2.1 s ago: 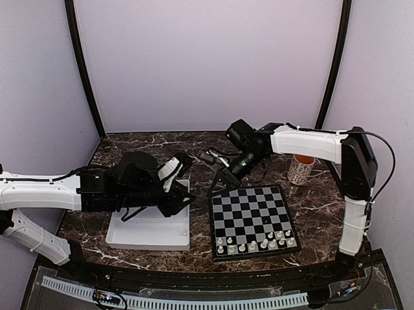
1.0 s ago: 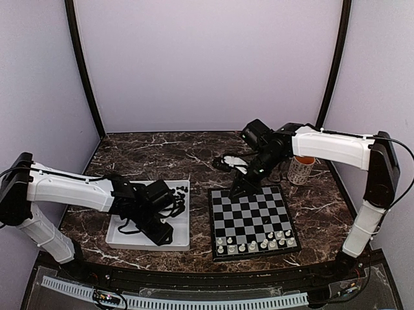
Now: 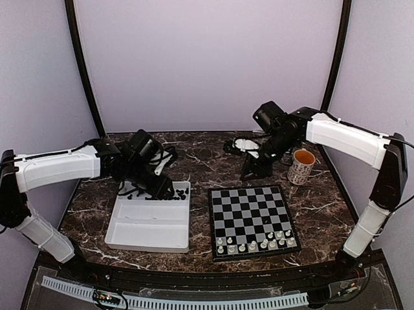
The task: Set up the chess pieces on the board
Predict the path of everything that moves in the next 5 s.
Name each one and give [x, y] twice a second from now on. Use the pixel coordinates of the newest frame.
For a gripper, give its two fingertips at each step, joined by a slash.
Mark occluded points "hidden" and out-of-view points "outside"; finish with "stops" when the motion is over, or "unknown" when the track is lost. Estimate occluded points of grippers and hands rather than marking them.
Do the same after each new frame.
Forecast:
robot's left gripper: [163, 188]/[173, 194] [139, 171]/[147, 172] [133, 205]/[140, 205] [127, 224]/[132, 225] [140, 213]/[150, 213] [146, 217]/[155, 217] [150, 220]/[157, 221] [155, 213]/[156, 213] [156, 208]/[157, 208] [150, 218]/[154, 219] [130, 206]/[139, 209]
robot's right gripper: [242, 180]/[243, 174] [242, 157]/[255, 144] [238, 158]/[245, 148] [243, 163]/[250, 155] [245, 166]/[252, 159] [246, 168]/[252, 160] [249, 169]/[256, 161] [248, 169]/[256, 161] [246, 164]/[253, 156] [231, 171]/[234, 161] [217, 185]/[216, 173]

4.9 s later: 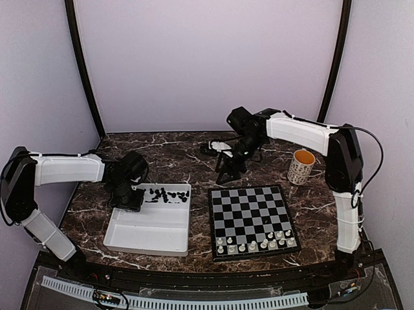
white pawn: hidden hidden hidden hidden hidden hidden hidden hidden [194, 190] [229, 216] [242, 232]
robot's left gripper: [130, 208]/[140, 210] [130, 204]/[140, 208] [128, 206]/[138, 210] [129, 207]/[139, 210] [128, 210]/[138, 213] [129, 210]/[137, 213] [132, 207]/[137, 208] [136, 206]/[137, 206] [192, 187]/[193, 188] [237, 214]/[238, 216] [240, 231]/[241, 232]
robot's right gripper: [218, 184]/[217, 172] [216, 189]/[214, 177] [215, 190]/[213, 180] [211, 190]/[209, 180] [210, 191]/[209, 181] [210, 192]/[208, 183] [209, 193]/[208, 185] [209, 193]/[208, 186] [226, 188]/[227, 182] [261, 169]/[267, 163] [265, 163]/[273, 156]

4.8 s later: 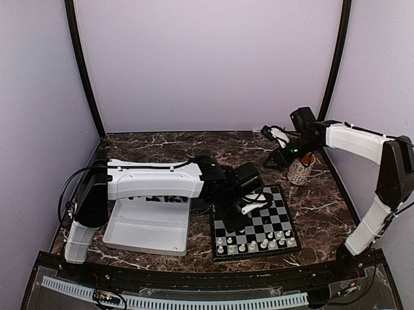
white pawn: [242, 229] [242, 234] [241, 238] stops
robot's left gripper: [241, 227]/[242, 228] [242, 232]/[243, 233] [241, 237]/[241, 239] [239, 234]/[242, 240] [230, 208]/[234, 217] [135, 201]/[144, 204] [123, 204]/[135, 207] [122, 201]/[135, 204] [113, 214]/[127, 217] [116, 215]/[128, 217] [121, 218]/[128, 219]
robot's right gripper: [264, 166]/[271, 159] [266, 162]/[273, 155] [265, 162]/[273, 155] [265, 162]/[273, 155] [265, 157]/[272, 150] [261, 160]/[268, 153] [253, 174]/[257, 168] [251, 161]/[259, 150] [232, 142]/[244, 132] [229, 144]/[241, 135] [230, 145]/[243, 135]

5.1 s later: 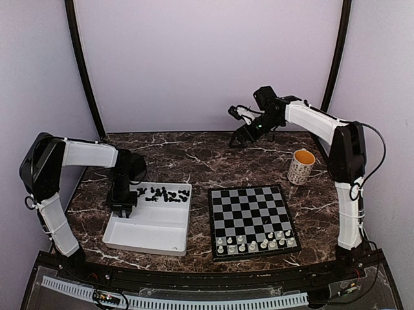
white pawn: [123, 214] [130, 213] [136, 211] [142, 211] hidden hidden hidden [230, 214] stops
robot's left gripper: [123, 218]/[128, 218] [127, 215]/[130, 215] [133, 208]/[134, 208] [152, 209]/[154, 209] [199, 203]/[200, 204] [227, 211]/[228, 213] [232, 209]/[235, 213] [230, 196]/[236, 203] [185, 176]/[197, 185] [178, 182]/[191, 190] [178, 183]/[191, 191]
robot's right gripper: [230, 146]/[243, 137] [229, 149]/[242, 140] [232, 155]/[245, 145] [236, 147]/[247, 135] [252, 160]/[261, 142] [262, 162]/[275, 145] [262, 166]/[275, 149] [255, 183]/[262, 171] [237, 209]/[239, 198] [232, 213]/[233, 204] [232, 216]/[232, 207]

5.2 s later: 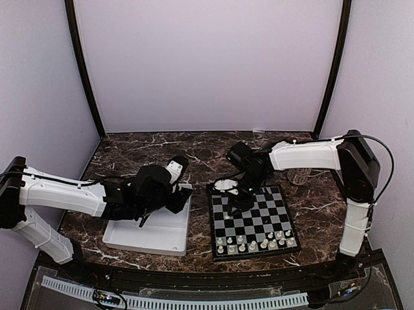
white pawn: [230, 214] hidden hidden [252, 227] [252, 234] [251, 237] stops
robot's left gripper: [178, 184]/[191, 191] [178, 184]/[191, 192] [179, 185]/[192, 193] [180, 187]/[193, 194] [180, 188]/[194, 195] [180, 188]/[194, 195] [180, 188]/[193, 195] [171, 191]/[185, 198] [126, 190]/[145, 193] [127, 188]/[142, 190] [120, 222]/[132, 224]
robot's right gripper: [230, 215]/[230, 207] [228, 218]/[228, 214] [232, 215]/[232, 214] [254, 227]/[254, 225] [254, 234]/[254, 232] [253, 238]/[253, 236] [253, 240]/[252, 234] [255, 232]/[253, 224] [250, 190]/[250, 178] [245, 133]/[257, 119] [242, 156]/[248, 145]

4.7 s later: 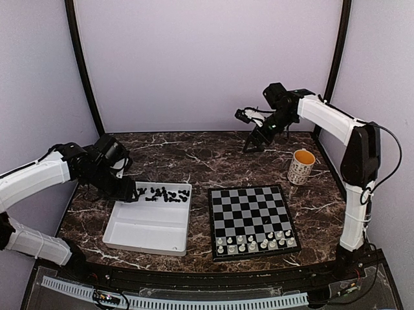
white pawn: [175, 248] [175, 248] [175, 248] [175, 248] [179, 246] [178, 242] [173, 240] [167, 242] [160, 244] stops
robot's left gripper: [124, 198]/[137, 199] [119, 230]/[133, 232] [138, 224]/[150, 227] [165, 231]/[172, 240] [173, 244]/[182, 251] [171, 239]/[185, 242] [169, 241]/[182, 241] [157, 242]/[172, 242] [156, 251]/[166, 251] [158, 245]/[164, 245] [157, 243]/[165, 243]
robot's right gripper: [244, 151]/[252, 140] [242, 161]/[247, 150] [244, 163]/[249, 153] [248, 170]/[252, 162] [249, 166]/[252, 157] [249, 172]/[252, 163] [248, 173]/[251, 164] [248, 174]/[250, 165] [247, 176]/[249, 167] [244, 177]/[247, 169] [242, 179]/[244, 170]

